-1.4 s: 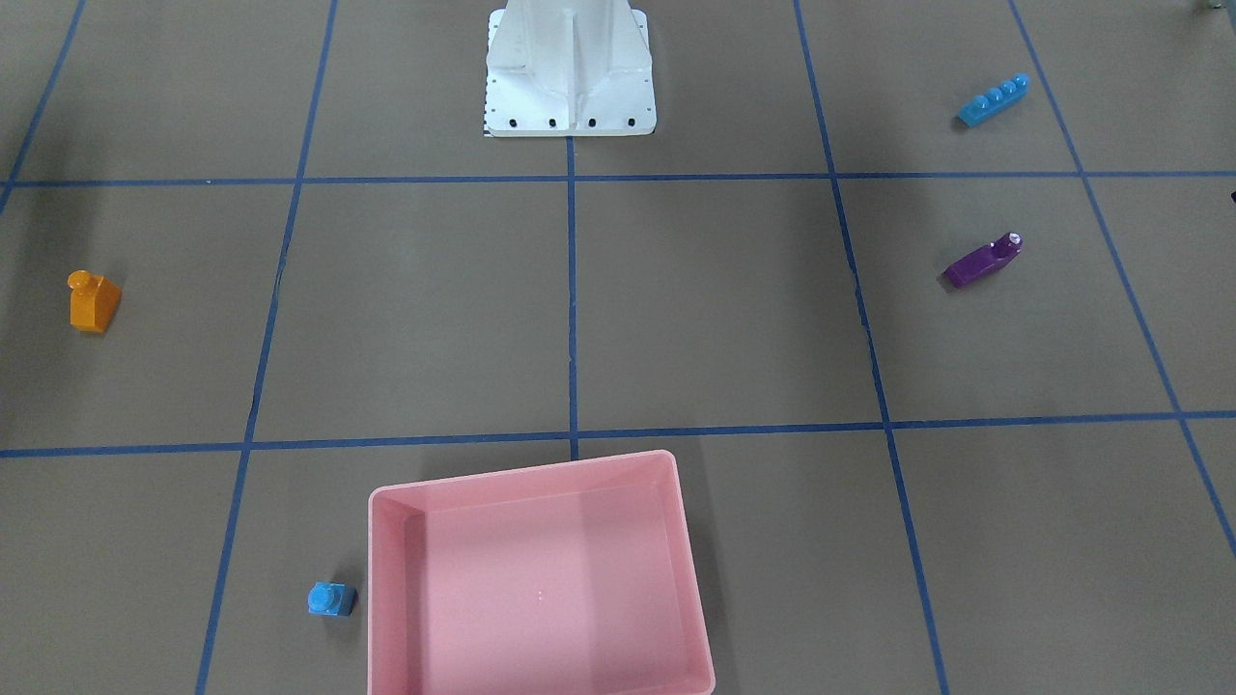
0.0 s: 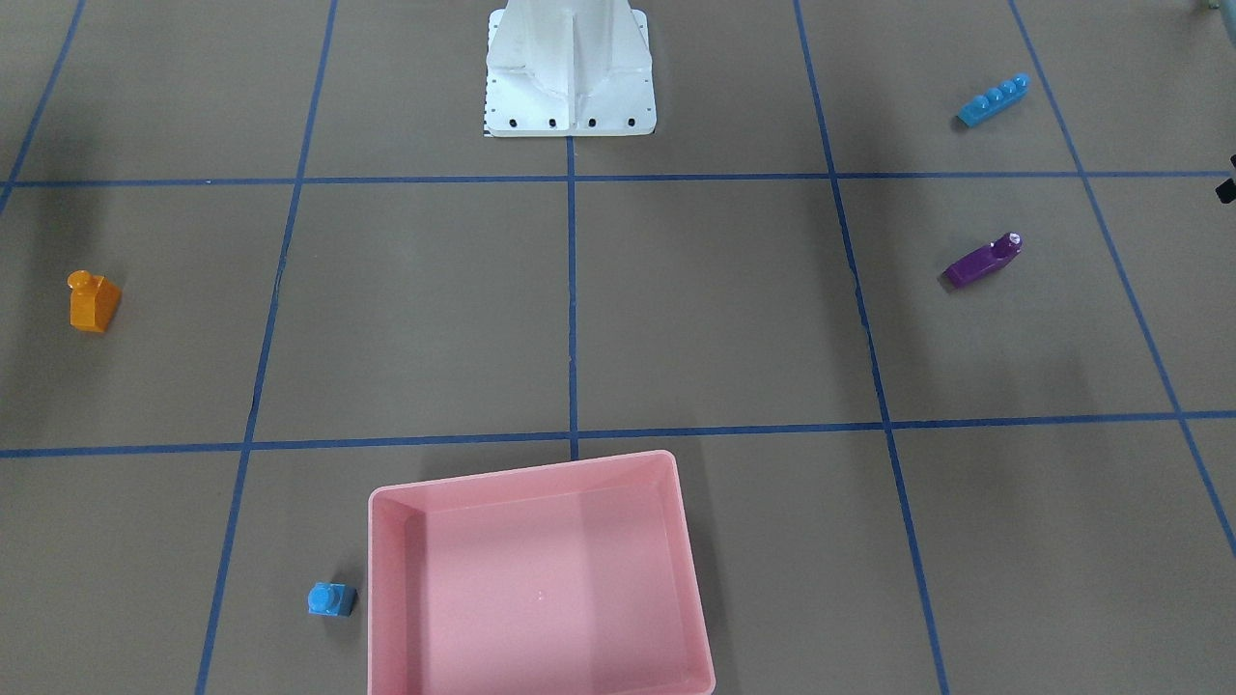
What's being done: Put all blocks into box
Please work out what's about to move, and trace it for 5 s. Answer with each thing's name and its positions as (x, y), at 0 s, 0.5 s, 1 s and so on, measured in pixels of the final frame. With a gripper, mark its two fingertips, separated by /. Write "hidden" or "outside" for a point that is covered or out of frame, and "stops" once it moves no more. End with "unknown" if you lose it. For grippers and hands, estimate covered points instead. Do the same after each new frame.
purple block: (981, 261) (981, 261) (981, 261) (981, 261) (981, 261) (981, 261) (952, 260) (918, 259) (822, 294) (711, 355) (593, 475)
robot's left gripper: outside/(1223, 199) (1234, 207)/(1176, 196) (1140, 236)/(1078, 211) (1056, 264)/(999, 226) (1027, 266)/(977, 227) (1013, 269)/(974, 238) (996, 263)/(977, 248) (936, 260)/(915, 246) (828, 292)/(804, 278) (733, 348)/(704, 334) (616, 457)/(583, 447)
robot's right gripper: outside outside outside outside (12, 265)/outside (43, 285)/outside (94, 306)/(22, 321) (125, 306)/(55, 316) (137, 302)/(69, 305) (133, 303)/(68, 305) (122, 304)/(97, 305)

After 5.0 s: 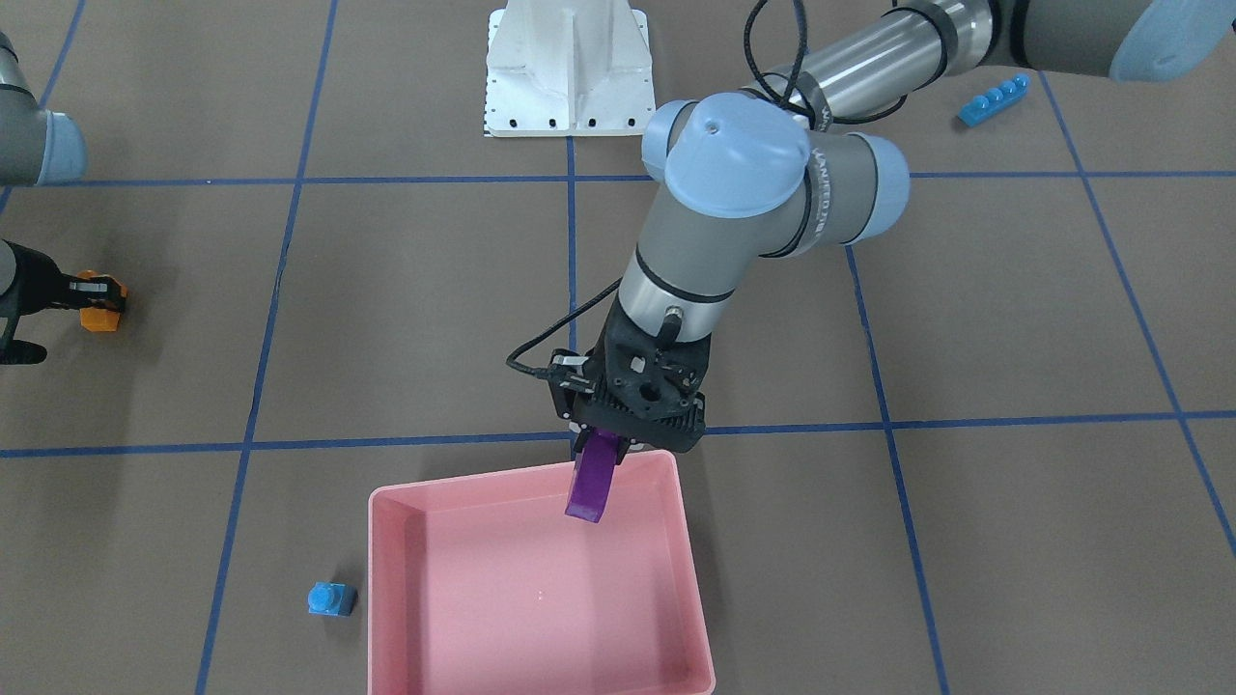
purple block: (593, 475) (597, 512) (600, 549) (603, 569) stops
orange block: (102, 301) (180, 372) (257, 442) (338, 502) (422, 547) (494, 584) stops
robot's left gripper: (616, 457)/(583, 447) (610, 526)/(575, 519) (647, 519)/(560, 502) (718, 454)/(641, 433) (838, 359)/(770, 337) (908, 257)/(849, 235) (952, 183)/(899, 162) (997, 149)/(947, 127) (1000, 132)/(956, 108) (994, 117)/(954, 95) (999, 103)/(982, 94)
robot's right gripper: (122, 304)/(97, 305) (153, 326)/(128, 327) (243, 414)/(217, 410) (389, 546)/(361, 531) (499, 612)/(471, 591) (545, 600)/(475, 554) (487, 575)/(418, 529) (390, 548)/(323, 510) (228, 521)/(163, 490) (165, 475)/(101, 451) (162, 468)/(98, 445)

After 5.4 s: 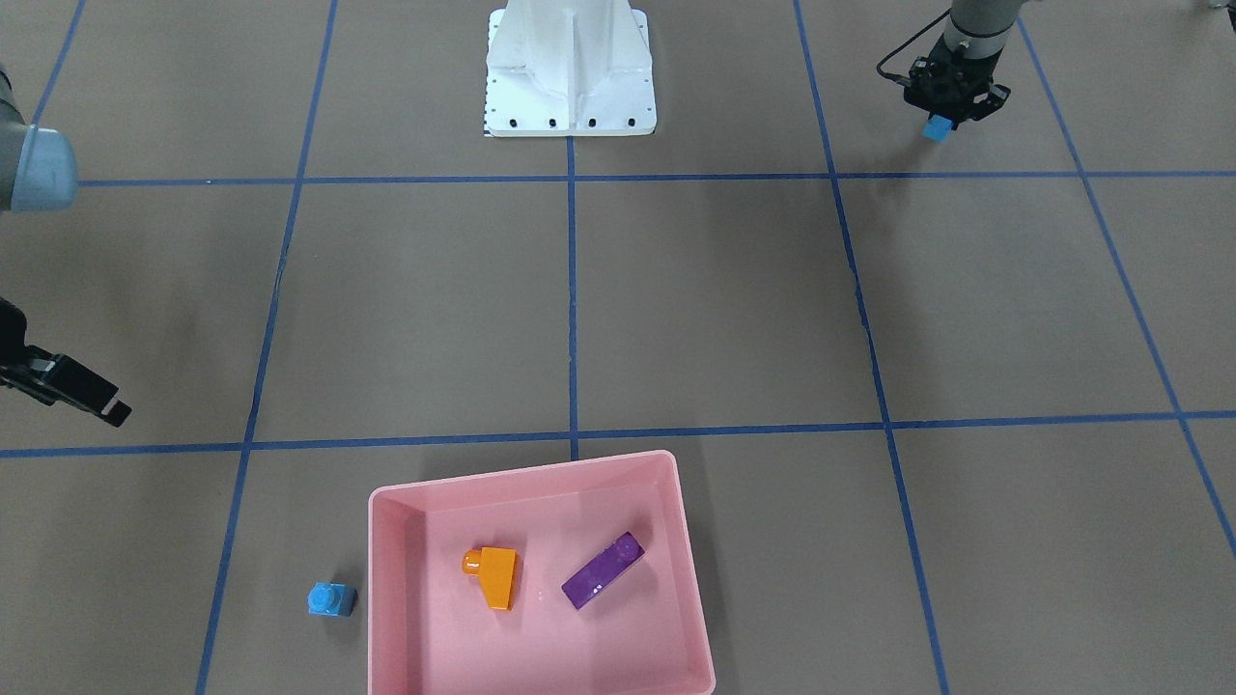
long blue block: (946, 114) (837, 194) (728, 274) (633, 401) (564, 515) (550, 553) (537, 592) (534, 614) (547, 615) stops
green block: hidden hidden hidden hidden hidden hidden hidden hidden hidden (86, 369) (282, 464)
robot's left gripper: (951, 129)/(931, 122) (857, 197)/(834, 190) (741, 277)/(714, 272) (615, 406)/(584, 405) (579, 530)/(544, 532) (609, 612)/(572, 617) (643, 610)/(549, 619) (657, 553)/(558, 560) (824, 449)/(732, 441) (1081, 380)/(988, 357) (1232, 323)/(1142, 300)
robot's right gripper: (123, 419)/(60, 400) (19, 317)/outside outside outside outside outside outside outside outside (73, 394)/(48, 400) (313, 491)/(280, 494)

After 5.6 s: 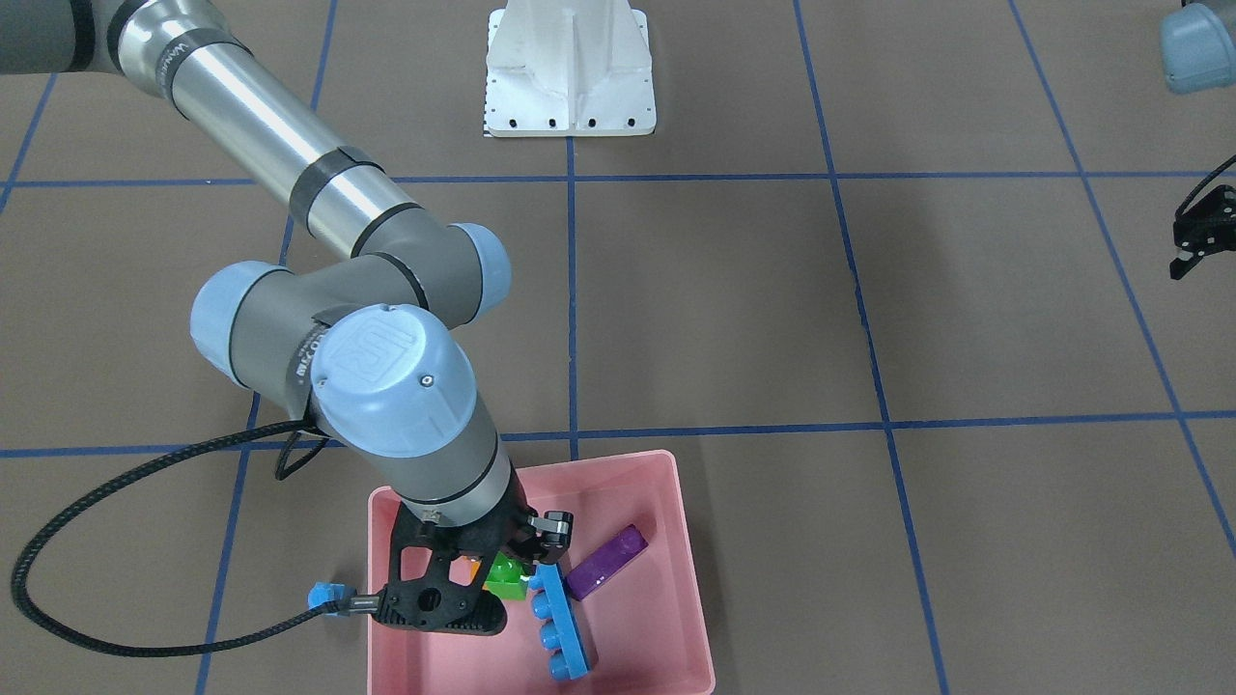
green block: (506, 573) (518, 541) (523, 527) stops
small blue block: (330, 598) (330, 598) (329, 598) (328, 598) (327, 598) (323, 604) (317, 611) (312, 619) (383, 619) (466, 618) (502, 618)
robot's left gripper: outside/(1179, 275) outside/(1180, 271) outside/(1180, 271) outside/(1179, 270) outside/(1179, 268) outside/(1179, 265) outside/(1177, 261) outside/(1175, 262) outside/(1175, 263) outside/(1170, 257) outside/(1184, 251)
robot's right gripper: (526, 563)/(492, 561) (499, 595)/(412, 583) (328, 628)/(247, 604) (329, 596)/(259, 572) (342, 586)/(278, 565) (353, 598)/(291, 579) (340, 598)/(313, 591) (319, 617)/(290, 608) (469, 566)/(437, 559) (465, 560)/(381, 540) (181, 460)/(88, 451)

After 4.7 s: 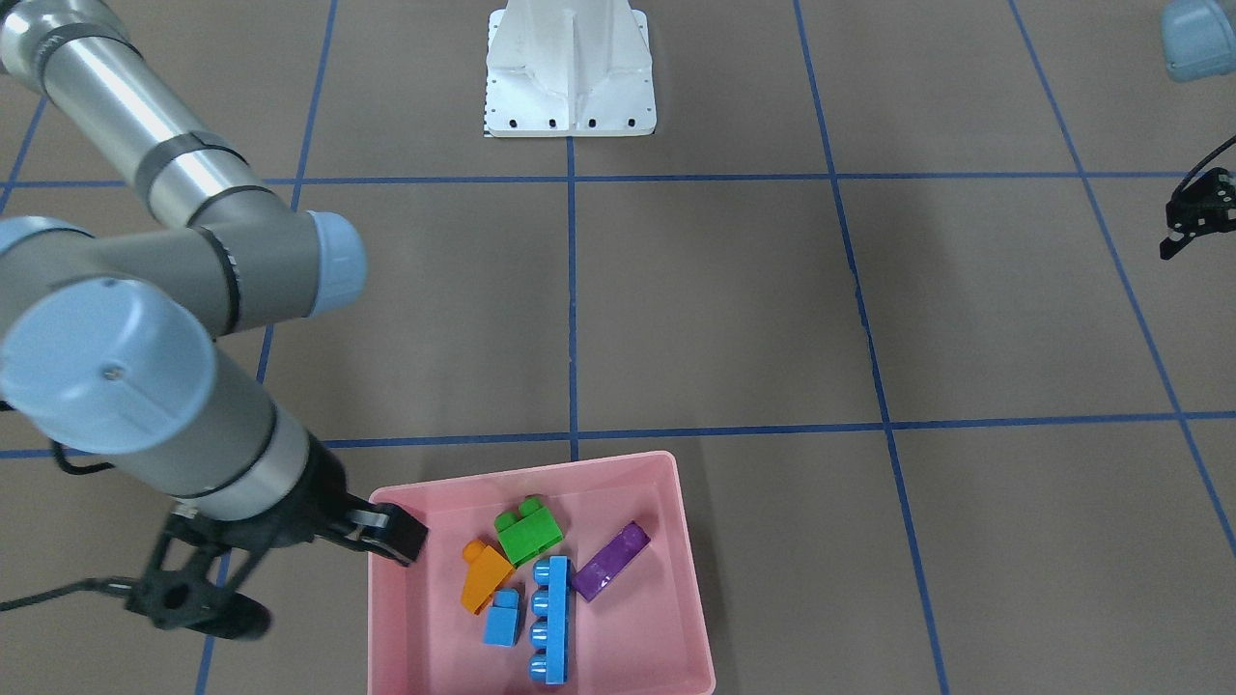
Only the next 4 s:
robot's left gripper: outside/(1169, 252) outside/(1200, 252) outside/(1216, 252) outside/(1217, 251) outside/(1214, 241) outside/(1211, 236) stops
robot's right gripper: (356, 537)/(267, 518) (59, 404)/outside outside outside outside outside outside outside outside

